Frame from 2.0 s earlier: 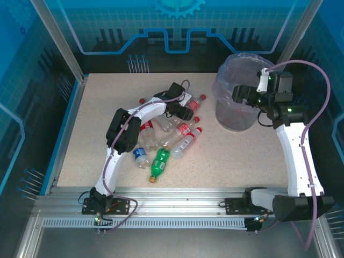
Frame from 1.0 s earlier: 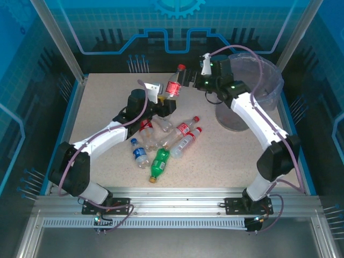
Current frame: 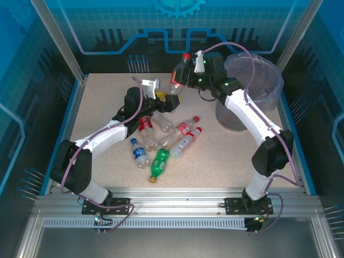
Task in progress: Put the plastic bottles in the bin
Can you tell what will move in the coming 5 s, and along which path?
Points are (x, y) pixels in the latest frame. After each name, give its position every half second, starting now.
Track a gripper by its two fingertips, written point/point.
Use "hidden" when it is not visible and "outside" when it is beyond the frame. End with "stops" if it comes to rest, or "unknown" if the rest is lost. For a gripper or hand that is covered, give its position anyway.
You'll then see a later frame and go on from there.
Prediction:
clear cola bottle with red cap: (178, 81) (223, 53) (261, 69) (257, 73) (252, 77) (249, 78) (245, 83) (245, 88) (247, 92) stops
robot's left gripper: (166, 90)/(180, 93) (147, 99)/(162, 96) (144, 107)/(160, 103) (142, 110)/(159, 106) (142, 111)/(159, 108) (142, 112)/(159, 108) (138, 114)/(155, 110) (137, 116)/(154, 113) (132, 118)/(150, 116) (134, 127)/(149, 125) (140, 133)/(154, 132)
robot's right gripper: (176, 73)/(184, 75) (215, 46)/(226, 46) (263, 60)/(274, 62) (251, 75)/(259, 78) (251, 75)/(259, 78) (252, 66)/(260, 69) (243, 80)/(250, 83) (236, 82)/(250, 87) (241, 68)/(260, 74) (231, 79)/(250, 84) (229, 83)/(247, 88)

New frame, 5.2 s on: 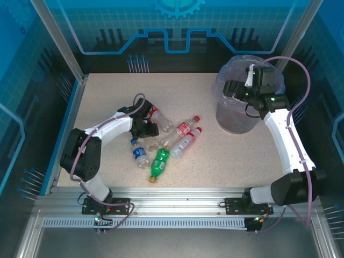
large red-label bottle with yellow cap: (147, 130) (150, 127) (155, 101) (170, 99) (176, 101) (178, 92) (204, 75) (260, 62) (252, 75) (246, 87) (249, 91)
clear cola bottle with red cap: (158, 117) (167, 110) (173, 106) (176, 105) stops
robot's left gripper: (142, 134)/(155, 132) (145, 133)/(156, 132) (150, 112)/(159, 112) (166, 111)/(173, 113) (171, 112)/(178, 114) (166, 109)/(180, 114) (143, 113)/(159, 112) (129, 128)/(146, 121) (131, 140)/(144, 134) (133, 140)/(145, 135) (133, 142)/(144, 137)
robot's right gripper: (229, 84)/(247, 90) (233, 85)/(251, 90) (197, 86)/(214, 88) (172, 87)/(187, 90) (171, 86)/(181, 89) (173, 84)/(182, 87) (191, 59)/(202, 60) (258, 46)/(273, 49) (251, 62)/(264, 65) (245, 75)/(256, 80) (248, 76)/(259, 84)

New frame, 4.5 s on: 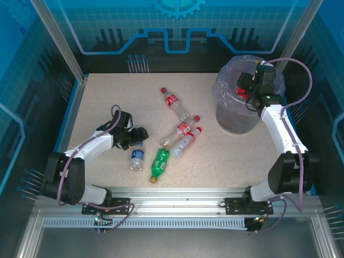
large red-label bottle with yellow cap: (246, 87) (249, 91) (253, 93) (255, 93) stops
small blue-label bottle: (138, 156) (138, 157) (139, 158) (139, 158) (139, 158) (140, 156) (142, 152) (146, 140) (164, 106) (173, 101) (174, 100)
robot's left gripper: (133, 141)/(145, 135) (133, 142)/(144, 137) (131, 143)/(144, 137) (126, 140)/(141, 135) (125, 151)/(142, 149) (130, 164)/(147, 164) (133, 163)/(144, 163) (139, 146)/(150, 146) (161, 113)/(169, 115) (170, 110)/(177, 112) (171, 110)/(177, 112)
robot's right gripper: (246, 75)/(256, 80) (248, 76)/(259, 85) (247, 76)/(264, 86) (253, 69)/(273, 78) (244, 80)/(264, 88) (234, 82)/(253, 88) (235, 82)/(254, 89) (231, 84)/(250, 89) (188, 99)/(203, 99) (174, 100)/(187, 102) (171, 96)/(180, 98)

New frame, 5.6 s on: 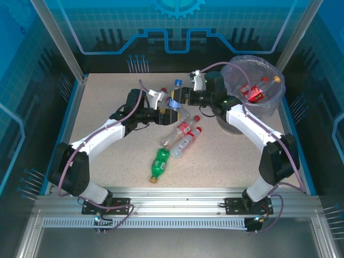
small blue-label bottle: (175, 97) (202, 90) (230, 81) (251, 76) (243, 81) (235, 84) stops
green bottle with yellow cap: (159, 164) (159, 164) (159, 164) (159, 164) (159, 164) (159, 164) (159, 164) (159, 164) (159, 164) (157, 152) (160, 126)
robot's left gripper: (169, 110)/(180, 113) (160, 115)/(174, 118) (152, 126)/(167, 129) (148, 135)/(163, 139) (149, 135)/(164, 139) (150, 137)/(165, 141) (150, 153)/(166, 159) (149, 168)/(167, 171) (150, 169)/(164, 172) (149, 161)/(161, 164) (153, 123)/(163, 122)
robot's right gripper: (172, 92)/(180, 94) (190, 64)/(201, 64) (251, 53)/(264, 57) (251, 67)/(262, 73) (245, 67)/(258, 77) (247, 68)/(261, 77) (243, 73)/(259, 79) (236, 81)/(253, 88) (235, 81)/(252, 88) (231, 81)/(248, 88) (202, 86)/(215, 87)

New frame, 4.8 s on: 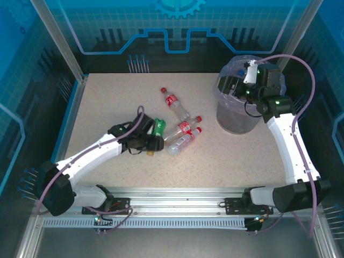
green bottle with yellow cap: (156, 136) (166, 112) (170, 103) (171, 101) (192, 89) (251, 65) (257, 71) (252, 80) (249, 82) (246, 84) (243, 84)
robot's left gripper: (149, 142)/(161, 142) (164, 112)/(172, 111) (170, 111)/(176, 111) (170, 112)/(177, 112) (165, 116)/(177, 117) (164, 122)/(177, 122) (164, 123)/(179, 126) (164, 125)/(180, 129) (164, 126)/(180, 130) (168, 131)/(183, 138) (171, 139)/(184, 148)
robot's right gripper: (221, 79)/(237, 84) (178, 97)/(190, 97) (167, 98)/(178, 99) (168, 97)/(175, 98) (177, 77)/(186, 77) (246, 51)/(260, 51) (259, 68)/(270, 71) (250, 70)/(262, 77) (248, 69)/(263, 78) (251, 65)/(268, 73) (241, 88)/(256, 96)

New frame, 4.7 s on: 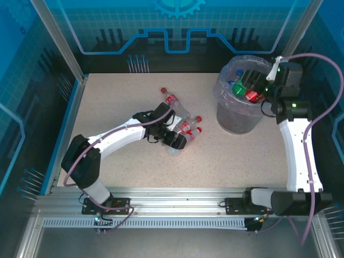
frosted bottle with red cap: (183, 142) (183, 142) (183, 142) (185, 132) (187, 122) (189, 111) (189, 110) (206, 96) (225, 81) (244, 66) (243, 69)
robot's left gripper: (170, 135)/(183, 143) (172, 141)/(184, 150) (174, 143)/(183, 150) (178, 137)/(186, 142) (180, 120)/(187, 123) (181, 120)/(189, 123) (181, 120)/(190, 123) (171, 115)/(186, 120) (167, 117)/(182, 120) (164, 119)/(181, 122) (164, 121)/(181, 124)
robot's right gripper: (249, 73)/(266, 81) (241, 87)/(255, 95) (241, 86)/(256, 94) (238, 86)/(252, 94) (201, 93)/(213, 98) (190, 93)/(198, 97) (191, 93)/(196, 96) (200, 74)/(205, 75) (258, 40)/(267, 42) (258, 46)/(266, 48) (250, 55)/(257, 59)

